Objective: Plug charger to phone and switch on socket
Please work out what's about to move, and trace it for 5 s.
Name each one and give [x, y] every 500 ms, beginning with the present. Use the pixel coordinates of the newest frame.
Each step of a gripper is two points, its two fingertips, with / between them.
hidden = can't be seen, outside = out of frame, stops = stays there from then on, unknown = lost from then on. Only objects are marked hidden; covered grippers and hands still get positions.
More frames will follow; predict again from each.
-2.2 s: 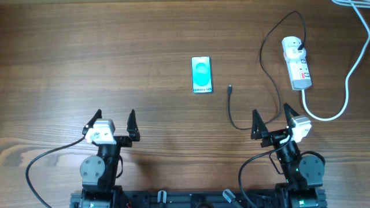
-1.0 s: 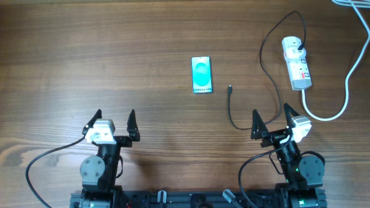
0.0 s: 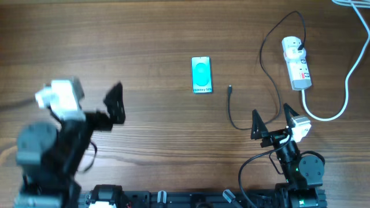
robot's left gripper: [81, 82]/[119, 82] [124, 48]/[158, 43] [179, 62]/[209, 59] [189, 59]/[217, 56] [191, 68]/[218, 65] [191, 78]/[216, 77] [192, 78]/[217, 78] [188, 78]/[213, 78] [191, 78]/[213, 78] [193, 78]/[211, 78] [193, 80]/[211, 80]

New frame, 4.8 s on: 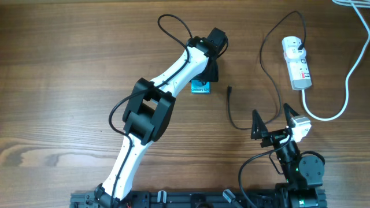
blue Galaxy phone: [201, 75] [203, 79] [201, 75] [204, 70] [203, 60] [197, 52] [194, 45] [193, 44] hidden hidden hidden
robot's left gripper: [193, 79]/[211, 79] [195, 81]/[213, 81] [193, 79]/[211, 77] [200, 77]/[215, 70] [201, 69]/[210, 53] [193, 58]/[199, 40] [192, 53]/[196, 33] [192, 53]/[196, 32] [195, 54]/[200, 34] stops
robot's right gripper: [255, 110]/[283, 104] [255, 110]/[283, 104] [254, 110]/[283, 104] [255, 110]/[283, 104] [255, 109]/[282, 103] [266, 96]/[273, 102] [236, 67]/[267, 75] [195, 55]/[227, 54] [187, 50]/[205, 50] [192, 42]/[202, 43] [193, 44]/[200, 45]

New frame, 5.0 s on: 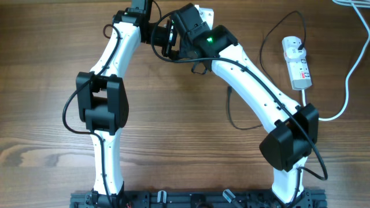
blue Galaxy phone: hidden hidden hidden hidden [201, 40] [199, 39] [198, 37] [198, 35] [199, 37] [169, 36] [118, 49]
robot's left gripper: [195, 54]/[200, 34] [195, 54]/[200, 34] [195, 54]/[201, 28] [195, 51]/[200, 28] [199, 46]/[201, 24] [199, 43]/[201, 27] [200, 38]/[200, 32] [200, 35]/[200, 34] [195, 35]/[195, 35] [167, 34]/[167, 34] [113, 40]/[113, 40]
robot's right gripper: [193, 44]/[200, 45] [197, 44]/[198, 44] [210, 41]/[210, 42] [213, 36]/[214, 36] [206, 41]/[206, 42] [200, 37]/[201, 38] [200, 34]/[200, 35] [195, 29]/[196, 40] [244, 1]/[252, 32] [233, 59]/[266, 63] [222, 85]/[239, 84]

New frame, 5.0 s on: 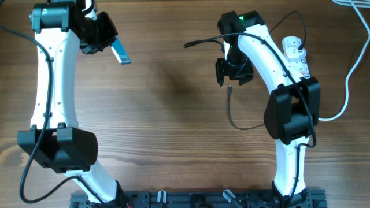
blue Galaxy phone: [118, 49] [110, 51] [110, 51] [110, 51] [120, 35] [141, 15] [179, 23] [194, 27] stops
black charger cable plug: [230, 90] [230, 90] [229, 90] [229, 90] [223, 78] [214, 63] [203, 70] [200, 68] [198, 63] stops
robot's left gripper: [113, 40]/[113, 40] [103, 42]/[104, 42] [103, 42]/[104, 42] [103, 42]/[104, 42] [104, 42]/[104, 42] [137, 0]/[137, 0] [180, 17]/[181, 17] [195, 23]/[195, 23] stops
robot's right gripper: [222, 85]/[239, 84] [224, 99]/[232, 100] [225, 97]/[229, 97] [225, 96]/[229, 97] [227, 97]/[228, 97] [219, 71]/[219, 71] [204, 82]/[204, 82] [198, 77]/[199, 77] [196, 74]/[196, 74] stops

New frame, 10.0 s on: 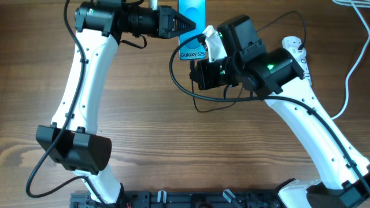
blue Galaxy phone: [192, 29] [188, 29] [186, 29] [187, 41] [187, 52] [194, 64] [203, 74] [212, 77] [216, 78] stops
black charger cable plug: [192, 64] [189, 64] [187, 64] [187, 73] [187, 83] [193, 91] [203, 98] [212, 100] [216, 101] stops
robot's left gripper: [193, 26]/[193, 26] [190, 27]/[190, 27] [188, 28]/[188, 28] [186, 29]/[186, 29] [179, 42]/[179, 41] [194, 60]/[195, 60] [209, 72]/[210, 72] [218, 77]/[219, 77] [208, 77]/[215, 76] [185, 70]/[209, 67] [116, 38]/[141, 26]
robot's right gripper: [192, 75]/[192, 75] [189, 73]/[189, 73] [188, 71]/[188, 71] [187, 66]/[200, 61] [230, 48]/[255, 52] [247, 60]/[274, 69] [241, 63]/[268, 73] [241, 61]/[268, 71] [241, 64]/[268, 73] [247, 63]/[276, 74] [332, 46]/[356, 67]

